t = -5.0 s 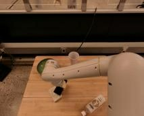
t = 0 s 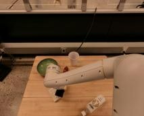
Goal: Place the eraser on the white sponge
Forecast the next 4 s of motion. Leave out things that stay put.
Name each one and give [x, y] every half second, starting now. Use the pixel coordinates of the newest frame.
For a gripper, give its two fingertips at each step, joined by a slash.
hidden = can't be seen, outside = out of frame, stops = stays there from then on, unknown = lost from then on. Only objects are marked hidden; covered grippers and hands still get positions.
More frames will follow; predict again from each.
black eraser: [60, 93] [60, 93] [60, 93] [60, 94] [59, 93] [57, 93] [55, 93] [54, 93] [54, 93]
robot's right gripper: [61, 90]/[60, 90] [61, 90]/[60, 90] [61, 90]/[60, 90] [61, 90]/[60, 90] [61, 90]/[60, 90] [58, 90]/[57, 90] [56, 90]/[55, 90] [60, 90]/[50, 91] [63, 90]/[47, 91]

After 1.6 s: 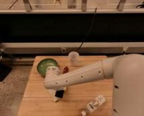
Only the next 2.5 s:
black eraser: [60, 94] [59, 93] [56, 93] [55, 93] stops
robot's right gripper: [61, 90]/[60, 90] [61, 90]/[60, 90] [58, 90]/[57, 90] [57, 90]/[54, 90] [60, 90]/[49, 91] [63, 90]/[47, 91]

